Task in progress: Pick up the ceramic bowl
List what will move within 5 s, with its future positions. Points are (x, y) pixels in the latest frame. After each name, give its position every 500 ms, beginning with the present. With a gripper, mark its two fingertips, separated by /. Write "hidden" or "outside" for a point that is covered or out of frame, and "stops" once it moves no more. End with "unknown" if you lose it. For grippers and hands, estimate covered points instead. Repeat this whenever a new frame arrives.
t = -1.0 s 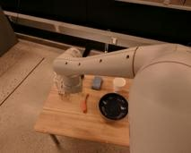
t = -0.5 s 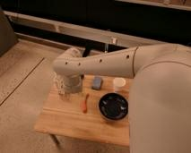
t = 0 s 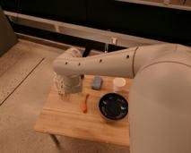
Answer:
robot's right gripper: (67, 100)/(86, 98) (67, 100)/(86, 98) (67, 100)/(86, 98) (69, 94)/(87, 92) (71, 91)/(90, 91) (76, 94)/(95, 94) (91, 104)/(109, 106) (93, 105)/(110, 108) (93, 107)/(110, 110) (97, 109)/(114, 111) (96, 110)/(112, 112)

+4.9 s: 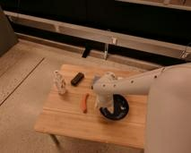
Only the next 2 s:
black ceramic bowl: (114, 107) (114, 107) (115, 109) (118, 112) (113, 106)
robot's right gripper: (96, 109)/(112, 111) (95, 113)/(107, 113) (100, 113)/(102, 113) (103, 110)/(104, 110) (99, 101)/(100, 101)

